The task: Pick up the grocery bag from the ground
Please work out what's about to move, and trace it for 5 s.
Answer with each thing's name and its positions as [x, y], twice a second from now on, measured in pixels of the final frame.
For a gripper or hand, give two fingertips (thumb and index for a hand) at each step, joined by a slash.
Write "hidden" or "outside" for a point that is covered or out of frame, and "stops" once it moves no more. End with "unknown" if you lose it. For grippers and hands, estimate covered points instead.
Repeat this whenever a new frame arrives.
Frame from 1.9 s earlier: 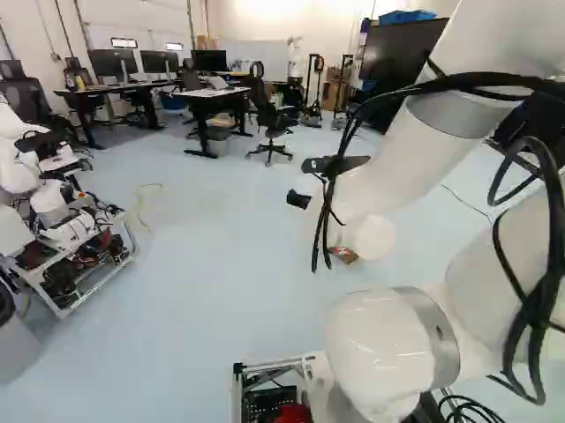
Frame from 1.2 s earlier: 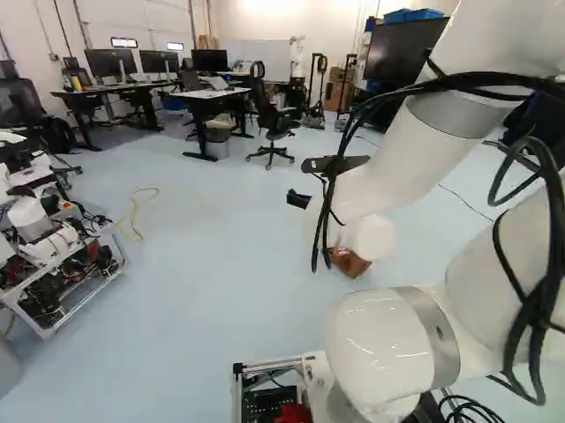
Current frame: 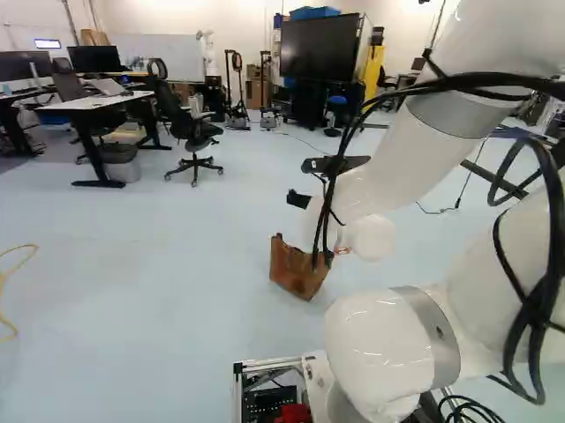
brown grocery bag: [298, 270] [291, 287] [291, 292] [290, 297] stops
robot gripper: [289, 196]/[351, 203] [289, 196]/[351, 203] [288, 194]/[344, 199] [288, 192]/[337, 196] [285, 198]/[328, 201] [279, 205]/[320, 207] [272, 216]/[310, 215] [267, 227]/[303, 224] [264, 240]/[298, 234] [265, 251]/[298, 243] [266, 261]/[298, 252]

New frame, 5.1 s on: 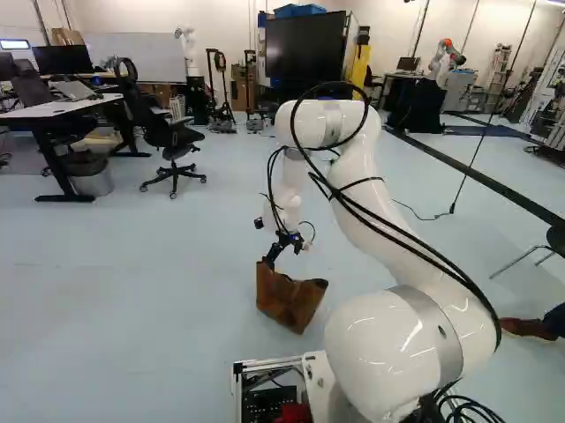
black trash bin: hidden hidden [28, 164] [142, 157] [256, 151] [327, 156] [354, 151] [411, 123] [414, 119] [412, 113] [409, 108]
robot gripper: [267, 263]/[298, 254] [267, 269]/[297, 259] [268, 274]/[297, 263] [269, 280]/[296, 269] [270, 286]/[295, 275] [275, 290]/[290, 281] [280, 288]/[285, 285] [281, 286]/[284, 284] [280, 282]/[283, 280] [279, 278]/[282, 277] [277, 276]/[281, 274]
hand on the right: outside outside [83, 164]/[87, 181] [173, 152]/[174, 164] [262, 140]/[261, 147] [327, 136]/[323, 140] [366, 125]/[362, 129] [411, 106]/[408, 109] [426, 100]/[425, 105] [418, 97]/[417, 100] [416, 92]/[415, 95]
hand on the left: outside outside outside outside outside outside [318, 110]/[314, 115] outside [359, 92]/[357, 95] [373, 93]/[371, 96] [374, 90]/[372, 93]

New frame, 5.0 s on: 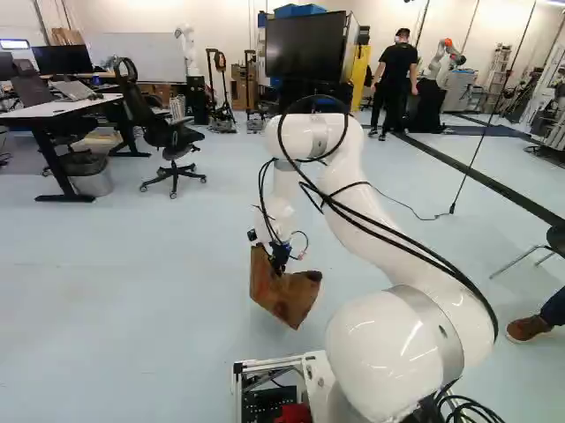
brown grocery bag: [282, 290] [282, 289] [283, 289] [285, 290] [286, 291] [288, 292] [288, 289] [286, 281] [284, 265] [287, 241] [292, 217]
black trash bin: [409, 108] [400, 99] hidden hidden hidden hidden hidden hidden hidden hidden hidden
robot gripper: [277, 276]/[281, 274] [276, 275]/[280, 273] [276, 275]/[280, 273] [277, 276]/[281, 274] [278, 276]/[281, 275] [279, 277]/[282, 275] [278, 275]/[282, 274] [277, 268]/[281, 266] [278, 253]/[282, 252] [286, 229]/[290, 228] [298, 208]/[302, 207]
hand on the right: [416, 92]/[415, 95] [408, 78]/[406, 82] outside outside outside outside outside outside outside outside outside

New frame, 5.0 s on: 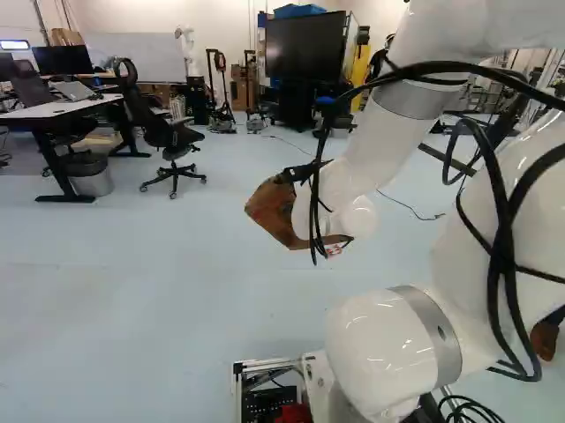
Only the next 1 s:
brown grocery bag: [292, 217] [298, 200] [299, 194]
robot gripper: [298, 208]/[302, 207] [309, 195]/[313, 194] [312, 190]/[316, 189]

